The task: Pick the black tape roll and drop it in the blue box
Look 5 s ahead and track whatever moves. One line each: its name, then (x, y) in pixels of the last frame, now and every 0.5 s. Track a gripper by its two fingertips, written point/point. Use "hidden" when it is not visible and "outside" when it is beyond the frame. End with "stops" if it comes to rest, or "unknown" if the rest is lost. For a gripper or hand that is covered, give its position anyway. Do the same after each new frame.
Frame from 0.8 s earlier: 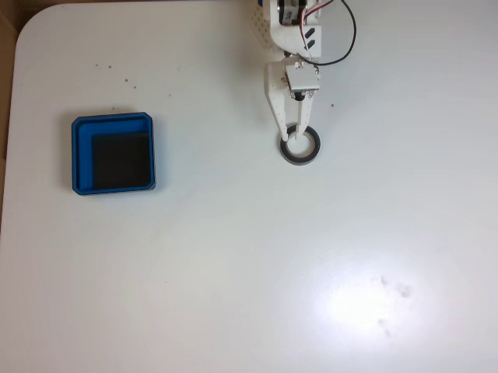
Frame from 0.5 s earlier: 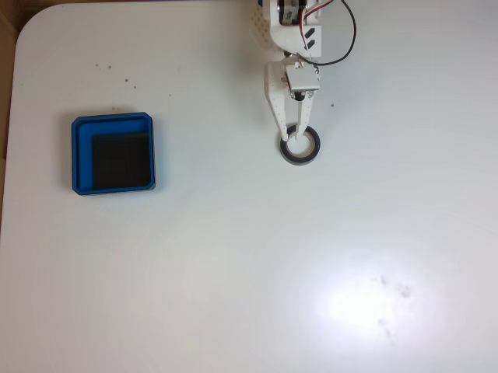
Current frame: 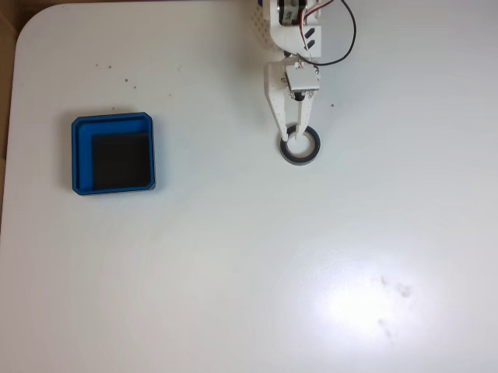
black tape roll: (300, 145) (300, 145) (300, 145) (300, 145) (300, 145) (300, 145) (300, 146) (298, 149) (292, 160) (240, 150) (147, 153)
white gripper: (286, 140)/(297, 138) (302, 156)/(313, 153) (307, 144)/(320, 141) (304, 132)/(321, 128) (301, 139)/(321, 134) (301, 146)/(322, 140) (302, 150)/(322, 144) (302, 150)/(318, 144) (300, 150)/(308, 146) (251, 144)/(259, 143) (157, 152)/(165, 156)

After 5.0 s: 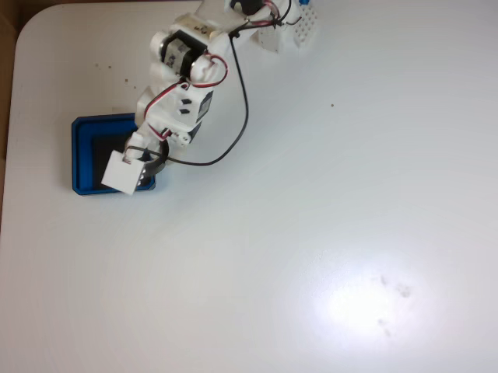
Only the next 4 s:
black tape roll: (147, 153) (109, 142) (110, 142) (114, 147) (123, 152) stops
white gripper: (157, 152)/(165, 156) (118, 145)/(126, 150) (119, 145)/(126, 150) (119, 145)/(130, 157) (119, 145)/(134, 162) (129, 135)/(146, 150) (170, 144)/(190, 154) (236, 157)/(258, 162) (289, 138)/(307, 138)

